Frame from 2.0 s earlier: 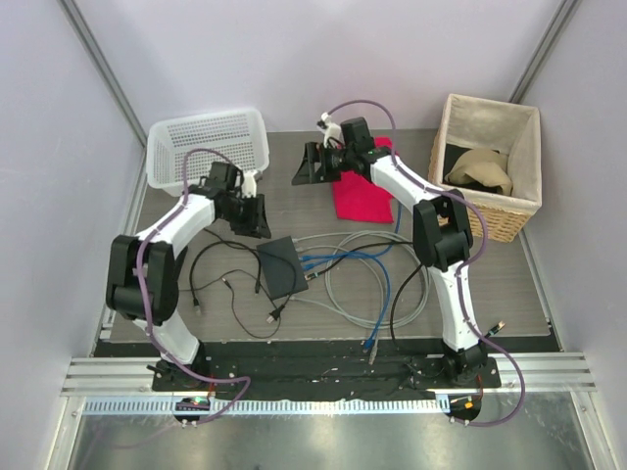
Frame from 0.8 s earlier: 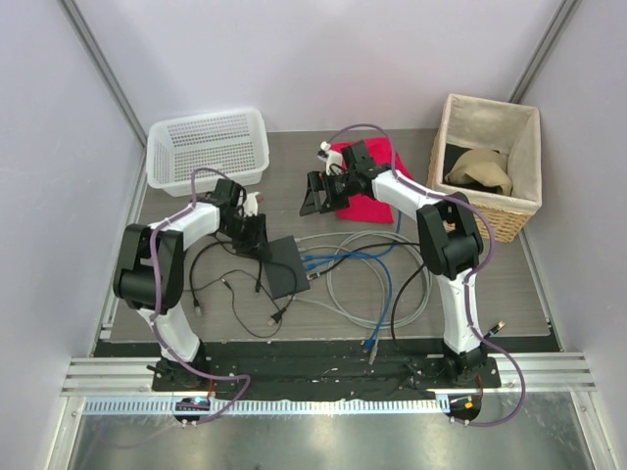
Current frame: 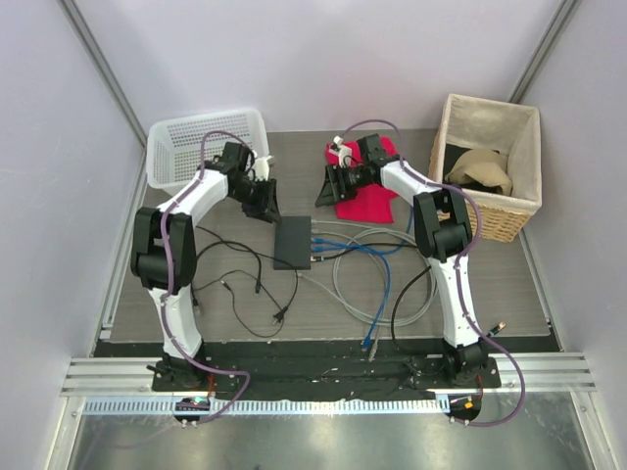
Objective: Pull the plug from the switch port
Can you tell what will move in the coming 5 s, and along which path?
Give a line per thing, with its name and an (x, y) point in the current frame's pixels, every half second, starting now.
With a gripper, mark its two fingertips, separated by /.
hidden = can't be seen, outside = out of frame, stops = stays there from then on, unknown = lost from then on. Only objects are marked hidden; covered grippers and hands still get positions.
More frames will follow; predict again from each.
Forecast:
robot's left gripper: (274, 221)/(282, 221) (281, 234)/(289, 233) (285, 232)/(292, 231) stops
robot's right gripper: (316, 205)/(326, 204) (314, 216)/(321, 216) (314, 220)/(319, 220) (311, 221)/(315, 221) (313, 223)/(315, 222) (315, 222)/(315, 222) (317, 223)/(317, 223) (328, 226)/(328, 226) (335, 228)/(339, 223) (348, 233)/(350, 229) (353, 224)/(353, 223)

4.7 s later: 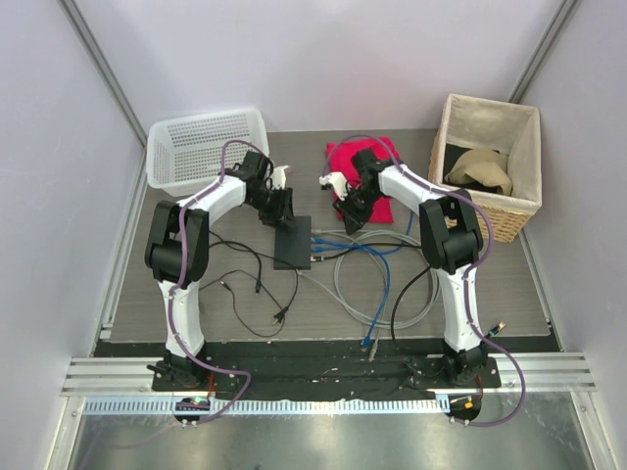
long coiled grey ethernet cable: (377, 279) (381, 280) (390, 279) (394, 278) (394, 278) (429, 286) stops
robot's left gripper: (288, 230)/(296, 230) (290, 230)/(298, 230) (294, 229)/(302, 229) (297, 229)/(305, 229) (297, 229)/(305, 229) (297, 229)/(305, 229) (296, 229)/(305, 229) (286, 233)/(297, 234) (270, 243)/(282, 244) stops
robot's right gripper: (348, 233)/(351, 229) (358, 222)/(358, 222) (401, 218)/(403, 215) (430, 226)/(446, 212) (441, 292)/(464, 273) (485, 289)/(509, 276) (420, 218)/(438, 195) (344, 214)/(355, 210) (316, 220)/(327, 217) (311, 229)/(318, 227) (312, 232)/(316, 231)

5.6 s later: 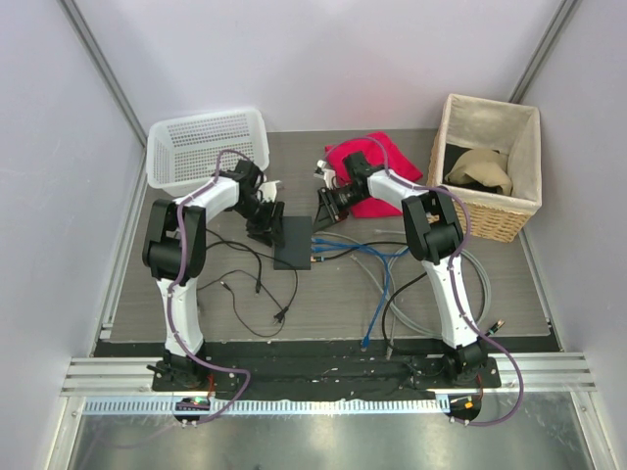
short grey ethernet cable: (372, 282) (372, 282) (372, 282) (378, 284) (384, 287) (387, 287) stops
black ethernet cable: (389, 285) (389, 285) (389, 285) (390, 287) (391, 290) (392, 291) (392, 291) (396, 291) (401, 291) (391, 289) (377, 284)
robot's left gripper: (273, 245)/(285, 245) (273, 245)/(285, 245) (277, 244)/(289, 246) (280, 247)/(292, 248) (281, 247)/(293, 249) (281, 247)/(293, 249) (281, 247)/(293, 249) (282, 248)/(295, 249) stops
robot's right gripper: (314, 233)/(316, 232) (314, 233)/(316, 232) (314, 232)/(316, 232) (321, 237)/(322, 236) (337, 248)/(338, 247) (350, 213)/(355, 209) (384, 214)/(390, 210) (436, 269)/(443, 266) (468, 266)/(476, 264) (441, 288)/(453, 285) (401, 278)/(413, 271)

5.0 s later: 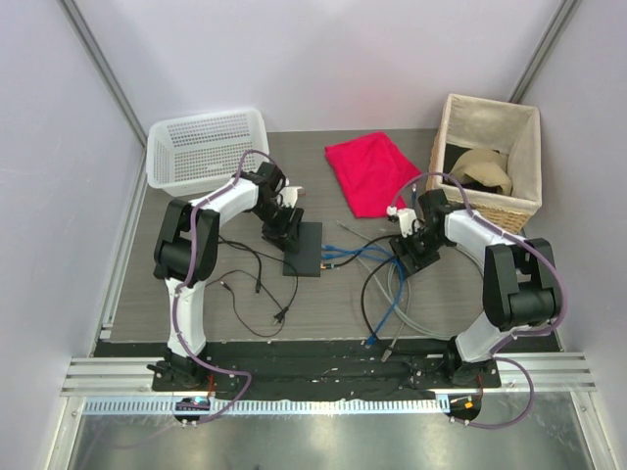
long coiled grey ethernet cable: (431, 286) (434, 286) (450, 284) stops
short grey ethernet cable: (389, 285) (409, 290) (440, 285) stops
robot's right gripper: (401, 278)/(413, 271) (424, 276)/(425, 275) (463, 278)/(470, 272) (449, 252)/(472, 230) (397, 204)/(414, 188) (349, 206)/(360, 203) (326, 231)/(336, 228) (324, 243)/(331, 241) (324, 248)/(328, 246) stops

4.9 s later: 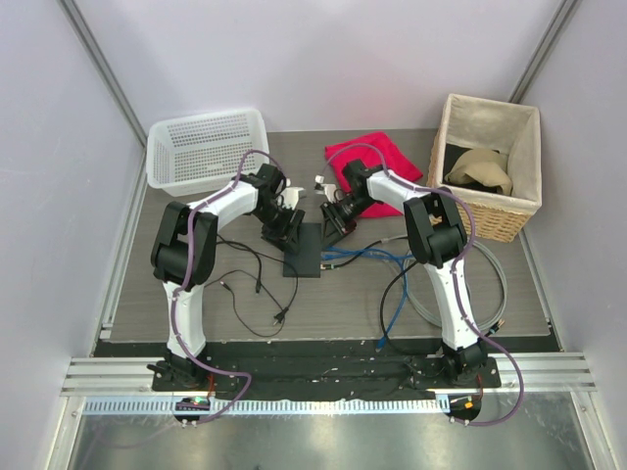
black network switch: (302, 250) (302, 251) (302, 252) (303, 253) (303, 253) (303, 253) (304, 253) (303, 252) (287, 251) (276, 251) (275, 251)
blue ethernet cable: (381, 281) (381, 281) (381, 283) (381, 286) (381, 286) (381, 286) (381, 286) (381, 285) (366, 281) (357, 278) (357, 277)
black ethernet cable: (389, 285) (389, 285) (389, 286) (390, 288) (390, 288) (390, 288) (390, 288) (390, 287) (379, 285) (373, 283) (373, 283)
robot's left gripper: (285, 250)/(298, 253) (285, 250)/(298, 253) (285, 251)/(298, 254) (285, 251)/(299, 255) (285, 251)/(299, 255) (286, 251)/(299, 255) (288, 252)/(301, 255) (288, 252)/(301, 255) (273, 250)/(287, 255) (264, 244)/(278, 247) (275, 244)/(289, 244)
robot's right gripper: (324, 249)/(326, 248) (324, 249)/(326, 248) (324, 251)/(326, 250) (326, 252)/(328, 251) (334, 250)/(334, 250) (346, 208)/(352, 203) (402, 237)/(411, 228) (391, 236)/(401, 228) (350, 238)/(357, 229) (354, 238)/(361, 229) (407, 233)/(415, 219)

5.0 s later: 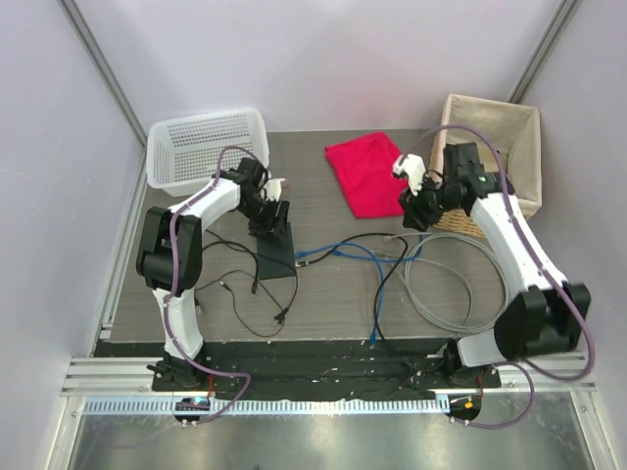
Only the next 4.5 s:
robot's left gripper: (274, 243)/(288, 244) (277, 244)/(290, 245) (277, 244)/(290, 245) (279, 244)/(292, 244) (279, 243)/(292, 243) (259, 235)/(275, 237) (253, 245)/(270, 246) (258, 246)/(272, 247) stops
robot's right gripper: (403, 225)/(410, 213) (412, 273)/(420, 254) (408, 264)/(411, 256) (447, 278)/(447, 275) (416, 215)/(426, 198) (326, 228)/(335, 220) (299, 242)/(309, 235) (300, 251)/(306, 247) (293, 256)/(298, 253) (293, 256)/(296, 254)

